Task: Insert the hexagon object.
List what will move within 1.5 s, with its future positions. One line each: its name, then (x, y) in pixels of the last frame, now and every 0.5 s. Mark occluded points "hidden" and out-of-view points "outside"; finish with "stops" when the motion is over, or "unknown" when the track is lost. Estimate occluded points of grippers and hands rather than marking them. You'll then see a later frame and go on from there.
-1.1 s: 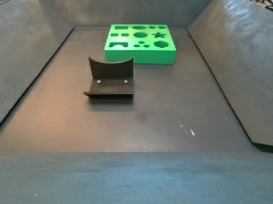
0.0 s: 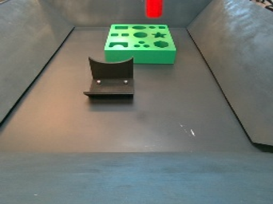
red hexagonal peg: (154, 2) (158, 16) (162, 28) (162, 31)

